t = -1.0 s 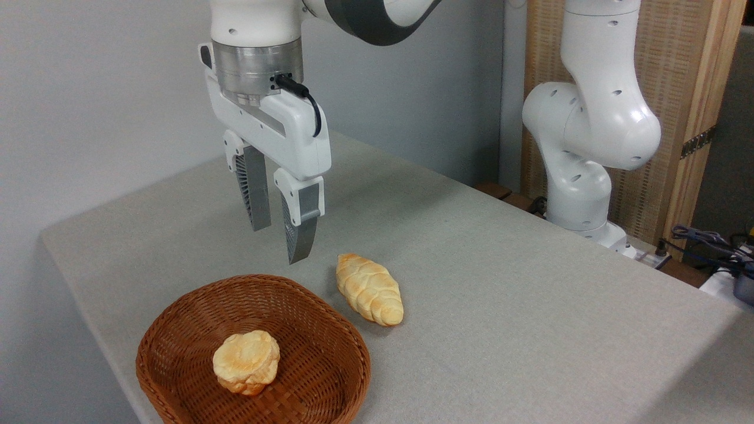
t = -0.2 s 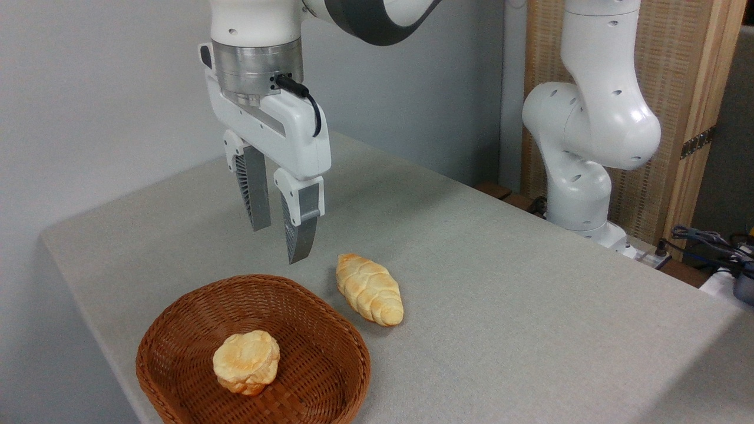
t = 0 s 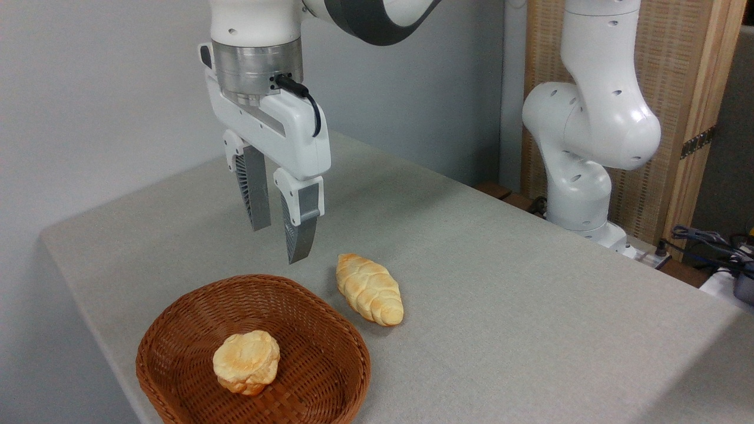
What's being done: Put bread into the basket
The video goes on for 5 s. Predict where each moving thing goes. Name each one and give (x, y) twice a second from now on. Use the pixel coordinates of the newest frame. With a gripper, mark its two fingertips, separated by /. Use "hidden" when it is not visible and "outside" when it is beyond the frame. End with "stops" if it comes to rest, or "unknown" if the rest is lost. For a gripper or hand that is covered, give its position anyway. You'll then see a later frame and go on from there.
robot gripper: (263, 228)/(298, 260) (263, 228)/(298, 260) (263, 228)/(298, 260) (262, 228)/(298, 260) (279, 236)/(322, 262) (300, 250)/(352, 269) (323, 252)/(372, 269) (336, 278)/(384, 291) (342, 282)/(382, 294) (348, 285)/(380, 297) (352, 286)/(375, 295)

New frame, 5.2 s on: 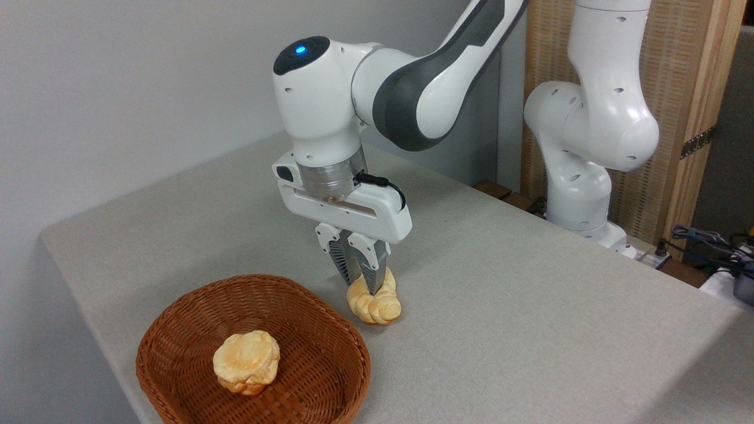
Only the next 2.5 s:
golden croissant: (373, 293) (368, 265) (314, 252) (270, 284) (284, 309) (293, 326)
robot gripper: (353, 286)/(373, 294) (349, 257)/(366, 265) (299, 239)/(316, 248) (257, 266)/(276, 277) (248, 271)/(284, 293) (258, 233)/(301, 262)

